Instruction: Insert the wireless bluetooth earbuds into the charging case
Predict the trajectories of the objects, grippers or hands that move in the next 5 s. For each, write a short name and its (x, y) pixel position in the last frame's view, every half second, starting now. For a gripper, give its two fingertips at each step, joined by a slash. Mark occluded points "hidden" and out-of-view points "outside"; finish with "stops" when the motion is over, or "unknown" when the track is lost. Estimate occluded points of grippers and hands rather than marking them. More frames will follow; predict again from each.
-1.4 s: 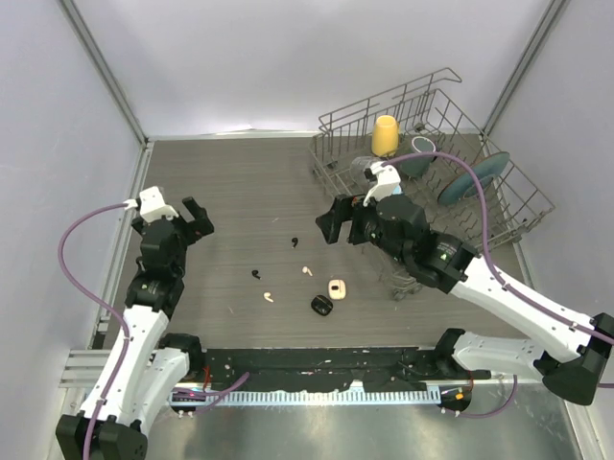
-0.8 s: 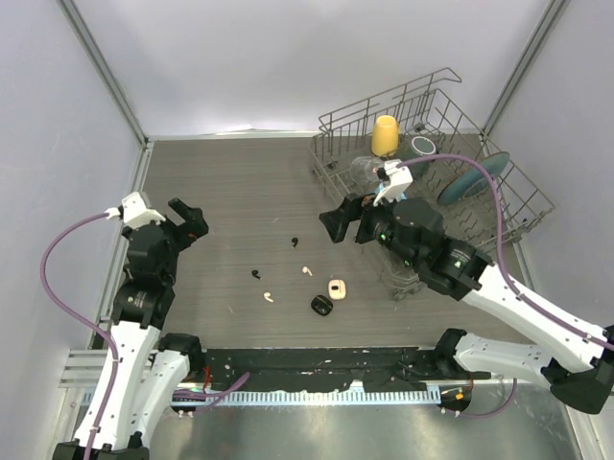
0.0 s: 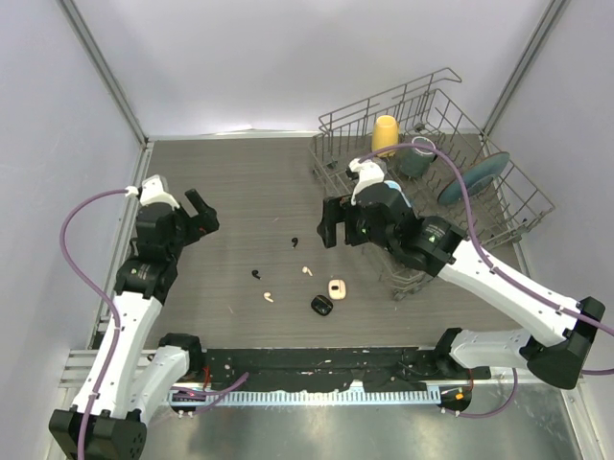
robot's left gripper: (182, 224)/(214, 210) (188, 227)/(219, 214) (205, 230)/(235, 219) (203, 231)/(234, 220) (196, 237)/(228, 226) (188, 240)/(221, 229) (188, 241)/(221, 229) (188, 242)/(221, 230) (191, 244)/(223, 232) stops
robot's right gripper: (319, 229)/(353, 220) (328, 223)/(364, 215) (322, 209)/(359, 202) (327, 211)/(363, 204) (322, 248)/(351, 242) (329, 282)/(356, 278) (325, 274)/(354, 271) (329, 277)/(350, 274) (331, 285)/(349, 284) (329, 289)/(349, 288) (330, 292)/(349, 291)

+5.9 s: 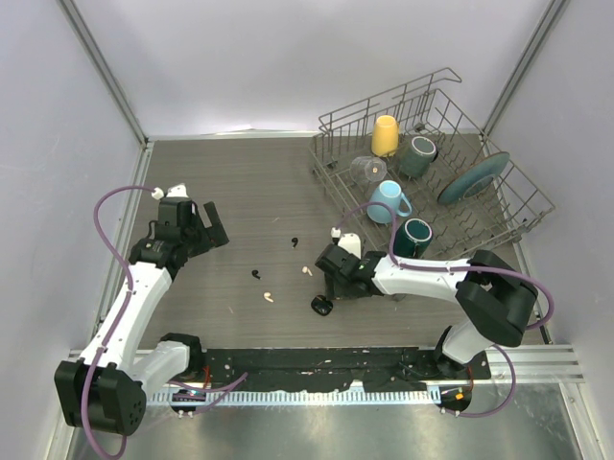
white charging case: hidden hidden (312, 262) (309, 259) (305, 256) (304, 257) (303, 256) (302, 255) (295, 239) (280, 206) (257, 203)
robot's left gripper: (193, 247)/(225, 234) (192, 247)/(224, 234) (202, 245)/(233, 235) (250, 229)/(270, 226) (273, 239)/(285, 242) (292, 250)/(305, 254) (300, 254)/(310, 256) (304, 255)/(308, 256) (298, 244)/(303, 243) (277, 204)/(279, 201) (259, 199)/(263, 199)
robot's right gripper: (333, 294)/(353, 291) (335, 292)/(351, 289) (327, 284)/(342, 278) (300, 269)/(309, 253) (305, 267)/(311, 248) (304, 268)/(309, 249) (302, 267)/(308, 248) (301, 266)/(307, 247) (300, 257)/(317, 232) (315, 219)/(342, 206) (319, 195)/(338, 199)

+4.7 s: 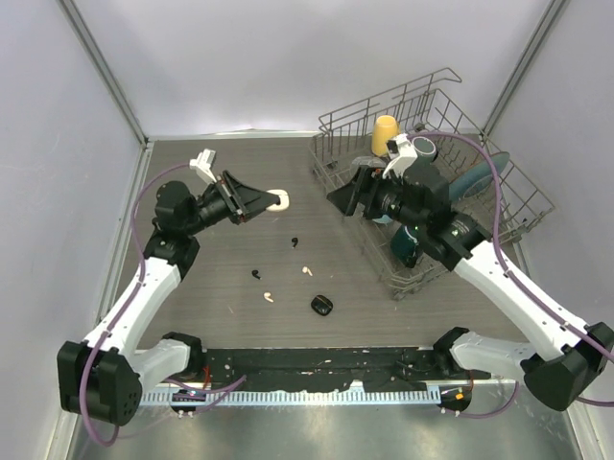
white charging case: (277, 200) (246, 205) (248, 208) (259, 208) (277, 209) (286, 206) stops
robot's left gripper: (276, 200)/(278, 197) (240, 202)/(246, 206) (246, 207)/(253, 212) (254, 204)/(260, 211) (281, 209)/(286, 218) (285, 204)/(290, 213) (287, 203)/(292, 211) (288, 202)/(293, 209) (289, 203)/(294, 210) (283, 198)/(299, 221) (282, 195)/(301, 223)
robot's right gripper: (328, 197)/(352, 195) (315, 186)/(329, 198) (308, 187)/(318, 205) (302, 194)/(314, 216) (297, 190)/(307, 215) (292, 192)/(300, 216) (289, 198)/(297, 218) (288, 199)/(293, 215) stops

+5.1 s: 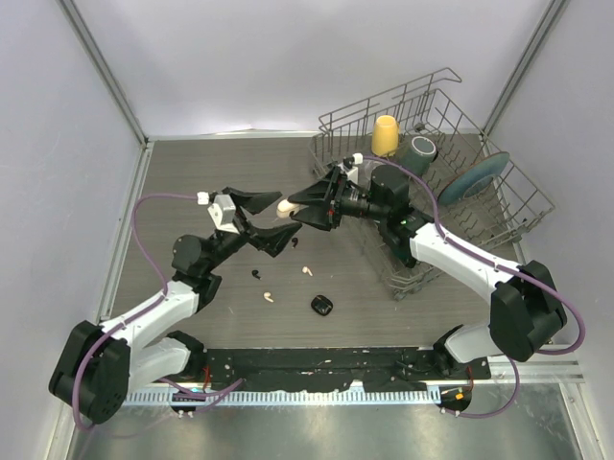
white charging case: (288, 208) (288, 207) (288, 208) (289, 209) (289, 209) (290, 208) (290, 207) (288, 209) (278, 226) (279, 241) (280, 244)
robot's left gripper: (282, 195)/(301, 223) (279, 196)/(298, 223) (290, 200)/(300, 216) (291, 200)/(301, 218) (296, 203)/(301, 212) (296, 202)/(303, 216) (298, 205)/(302, 212) (298, 204)/(302, 211) (287, 217)/(292, 224) (285, 237)/(289, 245) (292, 241)/(295, 250)
robot's right gripper: (289, 201)/(291, 216) (289, 200)/(291, 215) (289, 203)/(291, 218) (289, 203)/(291, 218) (289, 203)/(292, 218) (289, 203)/(292, 218) (290, 202)/(292, 217) (290, 201)/(292, 216) (297, 206)/(308, 221) (305, 237)/(323, 233) (296, 253)/(313, 244)

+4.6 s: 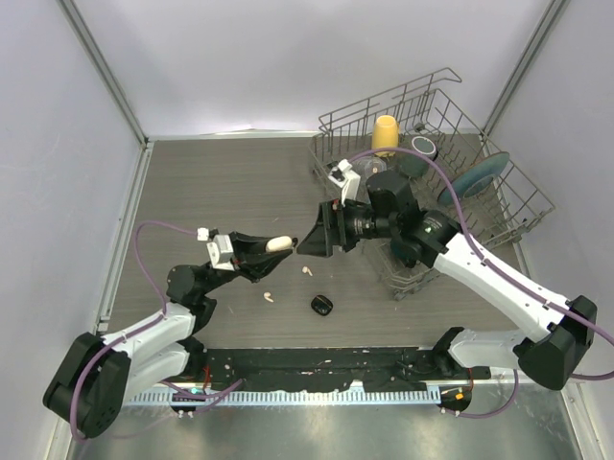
white charging case: (279, 244) (281, 243) (282, 242) (283, 241) (279, 233) (282, 229) (282, 228) (281, 230) (279, 231) (268, 235) (258, 237)
robot's left gripper: (287, 240)/(291, 249) (293, 241)/(296, 250) (294, 245)/(297, 254) (291, 241)/(295, 250) (288, 234)/(292, 243) (292, 230)/(296, 239) (293, 229)/(297, 238) (293, 230)/(297, 238) (289, 232)/(294, 240) (267, 230)/(273, 238) (269, 243)/(274, 251)
robot's right gripper: (299, 249)/(316, 241) (294, 253)/(312, 245) (290, 240)/(307, 236) (294, 222)/(307, 220) (293, 228)/(302, 234) (286, 231)/(293, 238) (284, 234)/(288, 239) (285, 235)/(289, 239) (282, 237)/(291, 242) (302, 236)/(315, 237) (318, 254)/(331, 252)

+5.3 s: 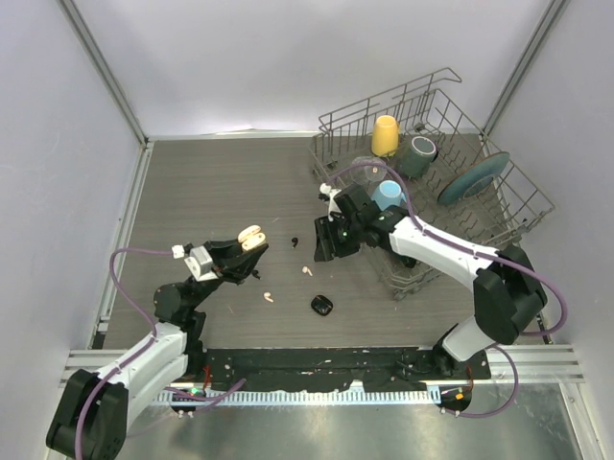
robot's right gripper: (316, 259)/(330, 255) (313, 268)/(325, 262) (309, 263)/(322, 257) (306, 267)/(316, 261) (303, 273)/(314, 265) (302, 272)/(312, 265) (306, 267)/(311, 264) (307, 267)/(317, 263) (304, 268)/(323, 259) (295, 256)/(324, 243) (301, 259)/(320, 249)

